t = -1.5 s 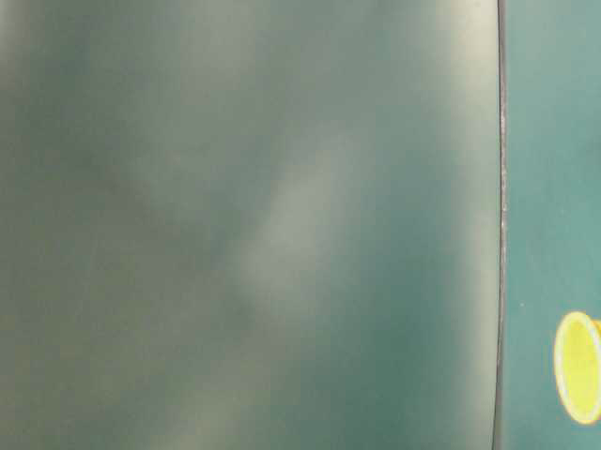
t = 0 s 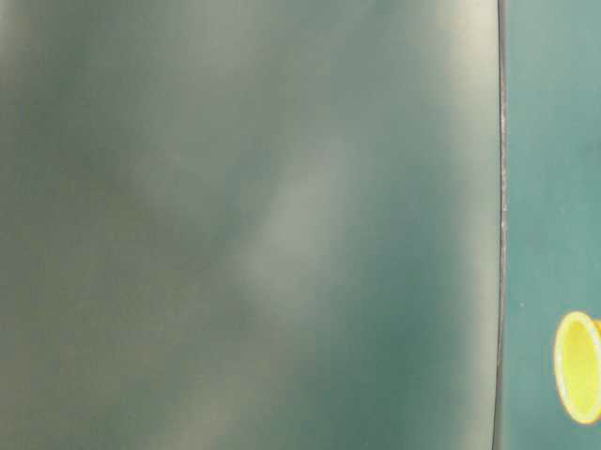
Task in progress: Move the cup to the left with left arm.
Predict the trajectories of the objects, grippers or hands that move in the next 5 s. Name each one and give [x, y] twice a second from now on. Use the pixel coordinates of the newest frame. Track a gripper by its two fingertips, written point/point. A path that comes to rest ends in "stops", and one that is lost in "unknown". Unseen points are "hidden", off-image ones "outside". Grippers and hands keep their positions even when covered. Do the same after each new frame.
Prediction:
yellow cup: [580, 368] [580, 368] [580, 368] [581, 362] [579, 343] [570, 338] hidden hidden hidden hidden hidden
black robot gripper: outside outside [584, 408]/[599, 448] [584, 388]/[599, 428] [582, 353]/[599, 390] [572, 350]/[599, 374] outside outside outside outside outside

